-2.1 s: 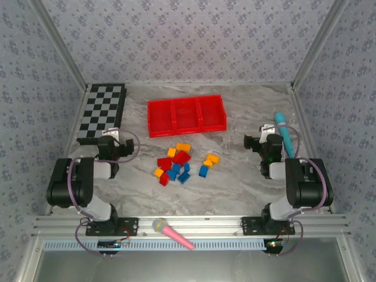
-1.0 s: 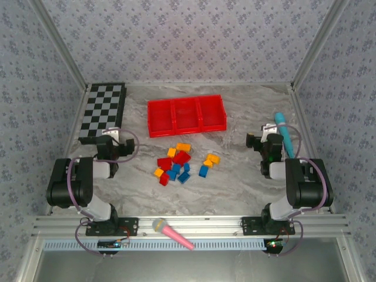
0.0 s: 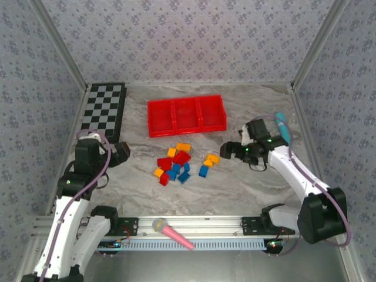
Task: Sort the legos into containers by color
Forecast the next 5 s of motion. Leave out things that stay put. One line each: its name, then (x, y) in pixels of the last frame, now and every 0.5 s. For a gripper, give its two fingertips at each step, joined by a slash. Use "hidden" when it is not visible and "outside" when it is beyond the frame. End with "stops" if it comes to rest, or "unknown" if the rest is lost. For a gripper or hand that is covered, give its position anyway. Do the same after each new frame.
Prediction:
small yellow sloped lego brick: (208, 163) (208, 163) (208, 163) (205, 164) (201, 165) stops
robot's right gripper: (223, 154)/(241, 159) (210, 160)/(229, 169) (208, 151)/(228, 150) (214, 161)/(233, 156) (205, 164)/(224, 158) (209, 167)/(224, 158) (209, 169)/(219, 155) (210, 166)/(217, 153) (209, 165)/(216, 153) (211, 164)/(217, 154) (213, 156)/(215, 152)

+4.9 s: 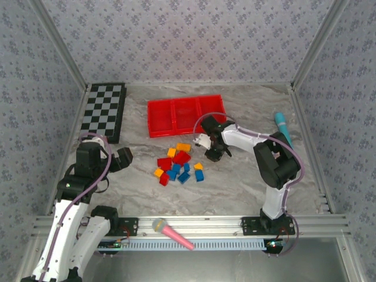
robot's right gripper: (213, 157)/(215, 154) (210, 120)/(214, 117) (210, 108)/(214, 107) (207, 110)/(218, 107) (212, 113)/(229, 114) (204, 170)/(225, 170) (194, 179)/(211, 177) (196, 179)/(206, 177) (198, 176)/(204, 175) (190, 146)/(196, 144) (186, 114)/(191, 113)

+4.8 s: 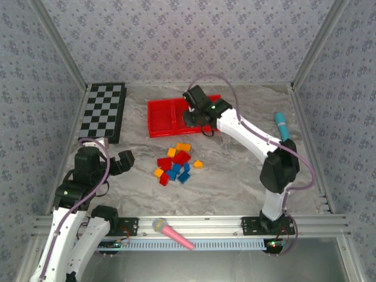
small yellow sloped lego brick: (198, 164) (198, 164) (198, 164) (198, 164) (198, 164) hidden hidden (198, 164) (199, 164) (201, 157) (205, 140)
robot's left gripper: (108, 161)/(129, 154) (108, 160)/(129, 154) (108, 161)/(129, 154) (108, 161)/(129, 154) (109, 161)/(130, 154) (109, 161)/(130, 154) (109, 161)/(130, 154) (109, 161)/(130, 154) (109, 161)/(130, 154) (118, 160)/(138, 155) (136, 163)/(154, 165)
robot's right gripper: (188, 119)/(194, 118) (183, 114)/(189, 113) (182, 115)/(192, 114) (181, 112)/(195, 109) (198, 147)/(213, 144) (197, 167)/(212, 162) (192, 166)/(206, 159) (194, 167)/(205, 161) (196, 167)/(203, 163) (196, 156)/(202, 153) (208, 106)/(214, 105)

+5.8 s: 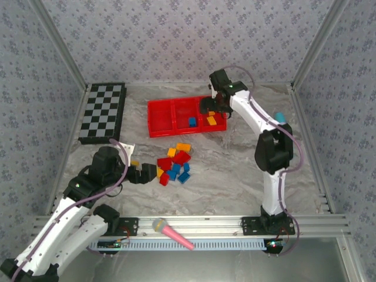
long yellow lego brick: (183, 147) (183, 147) (183, 147) (183, 148) (187, 146) (191, 144) (196, 143) (196, 143) (196, 143) hidden hidden
robot's left gripper: (138, 164)/(156, 167) (135, 162)/(153, 165) (134, 163)/(152, 165) (133, 163)/(152, 165) (132, 163)/(151, 165) (131, 163)/(150, 165) stops
robot's right gripper: (204, 111)/(221, 109) (189, 139)/(205, 135) (188, 145)/(201, 138) (185, 150)/(198, 142) (182, 148)/(194, 141) (192, 142)/(203, 137) (192, 143)/(204, 138) (193, 147)/(204, 141) (193, 147)/(202, 142) (193, 146)/(198, 144) (201, 115)/(206, 113)

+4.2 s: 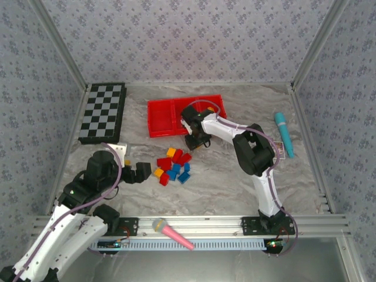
long yellow lego brick: (196, 143) hidden hidden (207, 112) stops
robot's left gripper: (130, 162)/(149, 164) (130, 162)/(149, 164) (129, 162)/(149, 164) (128, 163)/(148, 165) (130, 164)/(151, 164) (150, 154)/(170, 157) (172, 147)/(186, 152) (180, 147)/(190, 153) (178, 146)/(187, 149) (178, 147)/(186, 151) (175, 148)/(182, 151)
robot's right gripper: (193, 147)/(200, 143) (192, 139)/(196, 137) (205, 106)/(210, 105) (205, 111)/(220, 107) (217, 123)/(238, 119) (229, 145)/(250, 144) stops

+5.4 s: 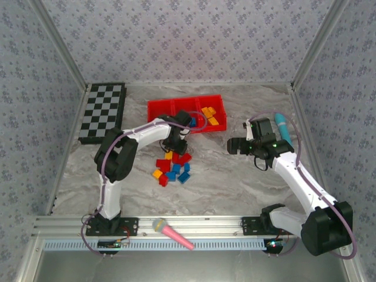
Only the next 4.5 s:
long red lego brick: (176, 156) (174, 154) (173, 146) hidden (160, 114) (160, 117) stops
red rectangular lego brick: (163, 180) (155, 195) stops
robot's left gripper: (174, 150)/(180, 152) (174, 151)/(177, 152) (171, 135)/(174, 136) (153, 106)/(157, 106) (156, 109)/(164, 109) (156, 113)/(176, 116) (181, 153)/(195, 162) (183, 152)/(192, 158) (178, 152)/(187, 157) (180, 153)/(185, 155)
robot's right gripper: (231, 145)/(251, 145) (231, 145)/(251, 145) (233, 144)/(252, 144) (233, 144)/(252, 145) (232, 144)/(251, 145) (235, 147)/(255, 148) (238, 156)/(259, 158) (239, 156)/(260, 158) (241, 155)/(262, 158) (242, 155)/(263, 158)

